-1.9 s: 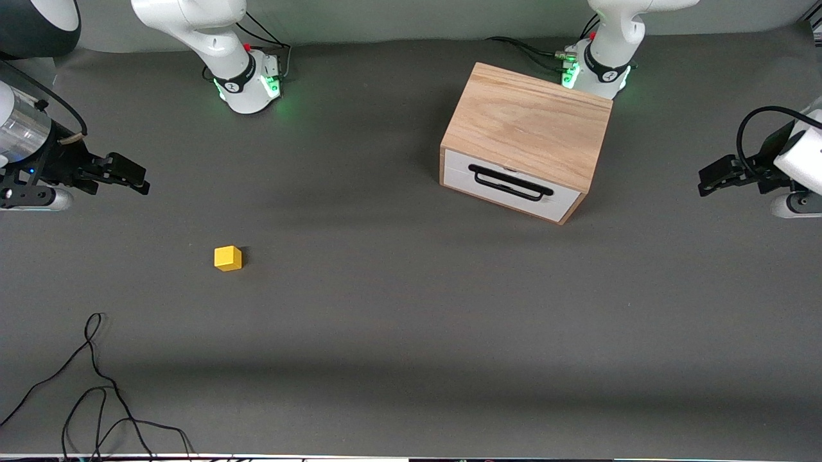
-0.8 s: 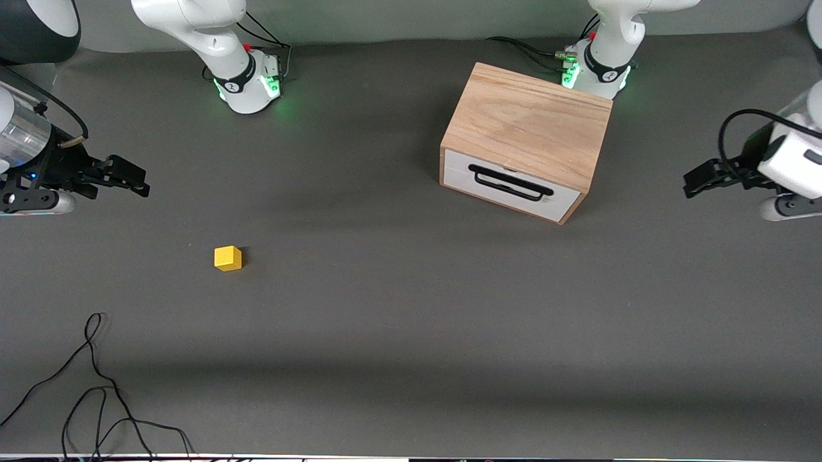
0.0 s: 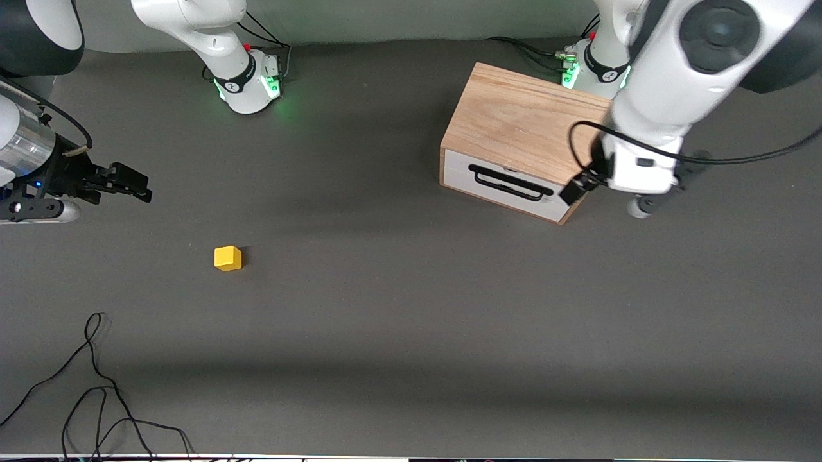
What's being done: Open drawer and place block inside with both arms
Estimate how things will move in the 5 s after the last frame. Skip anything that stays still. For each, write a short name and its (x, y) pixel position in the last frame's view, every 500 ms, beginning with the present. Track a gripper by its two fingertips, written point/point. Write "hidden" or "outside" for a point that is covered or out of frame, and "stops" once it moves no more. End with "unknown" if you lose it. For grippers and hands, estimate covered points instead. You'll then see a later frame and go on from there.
robot's left gripper: (570, 199)/(607, 170) (506, 183)/(531, 146) (495, 191)/(517, 153) (493, 213)/(513, 178) (499, 218)/(518, 185) (499, 219)/(516, 187) (494, 220)/(508, 187) (493, 221)/(507, 189) (490, 226)/(504, 194) (486, 235)/(500, 203) (482, 245)/(496, 212)
robot's right gripper: (102, 200)/(148, 198) (114, 218)/(159, 216) (122, 227)/(167, 225) (124, 229)/(168, 228) (125, 234)/(168, 232) (133, 242)/(175, 240) (139, 252)/(181, 248) (158, 255)/(197, 251) (172, 255)/(209, 251) (182, 260)/(218, 255) (196, 267)/(229, 262)

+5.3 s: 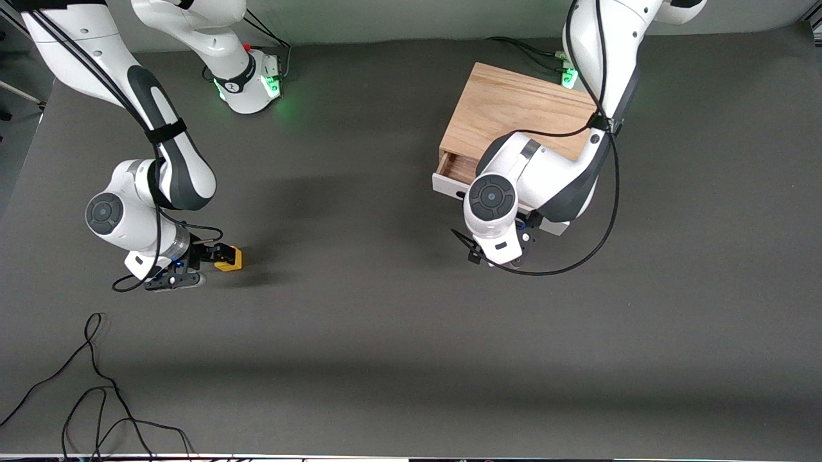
yellow block: (227, 258) (227, 258) (227, 258) (227, 258) (226, 258) (223, 257) (222, 254) (270, 227) (341, 199) (420, 193) (466, 198)
white-fronted wooden drawer with black handle: (510, 182) (505, 194) (498, 209) (495, 216) stops
robot's left gripper: (479, 251)/(494, 218) (474, 264)/(488, 231) (463, 288)/(477, 255) (469, 300)/(482, 265) (525, 291)/(541, 251) (631, 239)/(664, 204) (683, 204)/(728, 183) (708, 170)/(763, 167) (713, 158)/(770, 157) (717, 172)/(775, 170) (705, 180)/(763, 180)
robot's right gripper: (199, 266)/(232, 261) (206, 264)/(237, 261) (209, 262)/(240, 260) (214, 263)/(238, 260) (218, 263)/(236, 261) (218, 263)/(237, 261) (210, 259)/(231, 258) (235, 231)/(261, 233) (328, 195)/(354, 201) (427, 188)/(451, 194) (454, 200)/(476, 206)

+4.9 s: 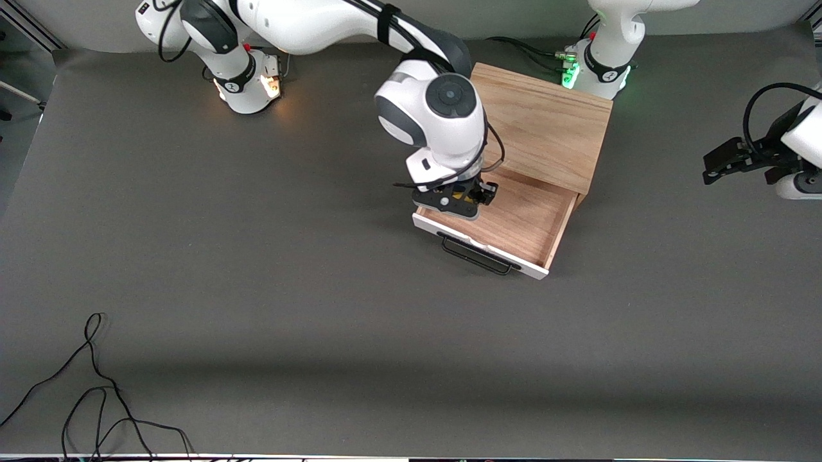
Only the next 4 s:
yellow block: (465, 195) (467, 209) stops
robot's right gripper: (453, 198)/(475, 205) (456, 206)/(476, 214) (455, 207)/(482, 217) (454, 202)/(489, 215) (409, 191)/(450, 206) (303, 223)/(348, 236) (208, 235)/(255, 242) (128, 226)/(175, 229) (101, 212)/(146, 215)

